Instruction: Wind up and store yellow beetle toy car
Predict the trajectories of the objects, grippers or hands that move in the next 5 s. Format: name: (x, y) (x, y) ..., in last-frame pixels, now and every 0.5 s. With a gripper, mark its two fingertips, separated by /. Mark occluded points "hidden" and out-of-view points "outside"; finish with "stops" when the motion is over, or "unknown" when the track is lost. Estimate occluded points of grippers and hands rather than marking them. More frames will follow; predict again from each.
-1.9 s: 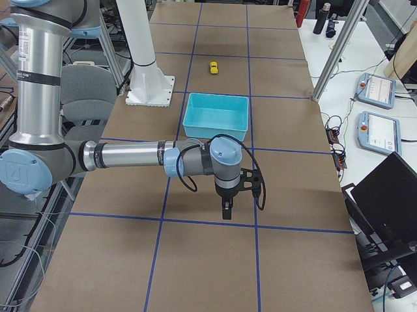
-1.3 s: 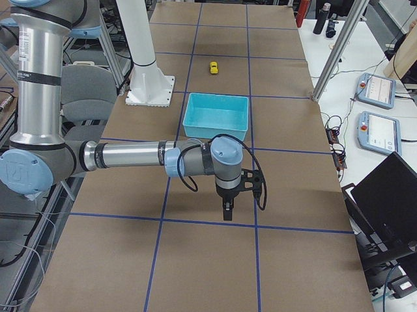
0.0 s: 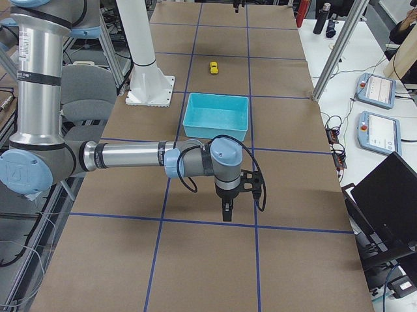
robot's left gripper: (240, 8)/(234, 14) (233, 26)/(224, 30) (223, 44)/(212, 46) (219, 53)/(207, 55) (217, 59)/(205, 61) (217, 65)/(204, 66) (219, 68)/(206, 68) (219, 68)/(206, 68) (219, 70)/(206, 70) stops

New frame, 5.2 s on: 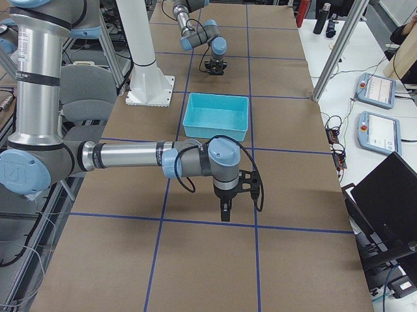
yellow beetle toy car: hidden hidden (229, 59) (230, 59) (231, 58) (230, 57) (230, 56) (230, 54) (230, 52) (230, 50) (230, 48)
robot's left gripper: (219, 69)/(212, 69) (230, 61)/(223, 60) (230, 64)/(223, 63) (231, 64)/(225, 62) (231, 63)/(225, 62) (231, 62)/(224, 61) (231, 61)/(224, 60) (231, 58)/(225, 57) (232, 56)/(225, 55) (231, 54)/(224, 53) (231, 53)/(225, 52)

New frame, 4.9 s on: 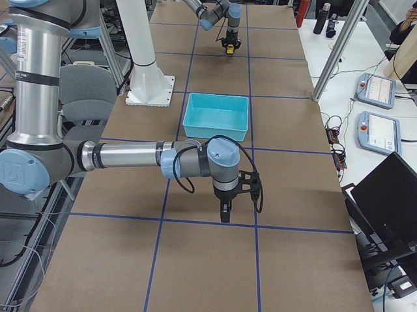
yellow beetle toy car: (230, 49) (230, 47) (230, 46) (229, 44) (229, 42) (228, 49) (226, 55) (225, 63) (219, 77) (212, 91) (211, 94)
robot's left gripper: (231, 53)/(225, 52) (230, 51)/(224, 50) (230, 50)/(224, 49) (230, 48)/(224, 47) (229, 47)/(223, 45) (230, 46)/(224, 45) (232, 45)/(223, 43) (233, 45)/(222, 42) (233, 45)/(222, 42) (235, 42)/(224, 41) (244, 28)/(234, 31)
robot's right gripper: (228, 197)/(226, 219) (228, 197)/(226, 219) (228, 196)/(226, 219) (228, 197)/(226, 219) (228, 197)/(226, 219) (228, 197)/(226, 219) (228, 197)/(226, 219) (228, 197)/(226, 219) (228, 197)/(226, 219) (229, 197)/(228, 219) (235, 180)/(236, 202)

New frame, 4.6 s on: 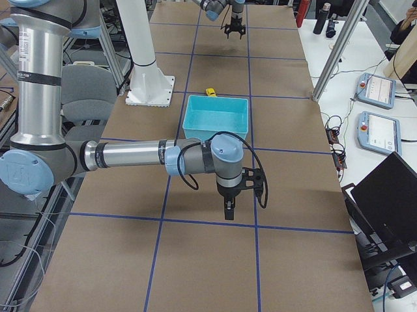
robot's left gripper: (237, 40)/(225, 39) (244, 25)/(235, 29) (243, 16)/(237, 21) (238, 6)/(236, 10) (236, 1)/(234, 5) stops
robot's right gripper: (230, 196)/(229, 218) (237, 175)/(238, 197) (244, 133)/(250, 150) (231, 88)/(242, 100) (214, 70)/(230, 76) (211, 73)/(228, 74) (206, 79)/(221, 79) (204, 88)/(219, 86) (208, 91)/(222, 88) (208, 94)/(222, 91) (210, 95)/(220, 93)

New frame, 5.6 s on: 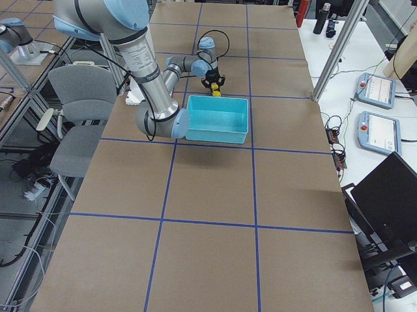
yellow beetle toy car: (216, 90) (221, 85) (226, 80) (224, 92) (222, 107) (221, 119) (219, 122) stops
robot's right gripper: (212, 91)/(219, 90) (214, 81)/(220, 80) (223, 74)/(230, 73) (220, 96)/(227, 95) (219, 116)/(226, 115) (217, 119)/(223, 119) (215, 122)/(222, 122) (209, 119)/(225, 119) (221, 109)/(238, 109) (244, 109)/(260, 119) (244, 157)/(250, 177)

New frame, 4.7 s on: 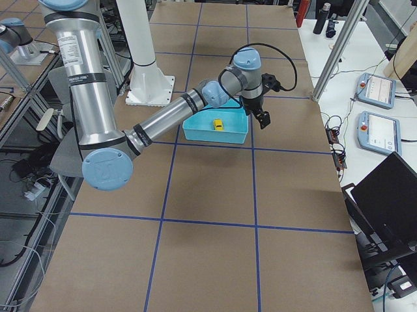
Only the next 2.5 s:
robot's right gripper: (251, 126)/(263, 141) (232, 180)/(233, 203) (230, 193)/(229, 215) stops

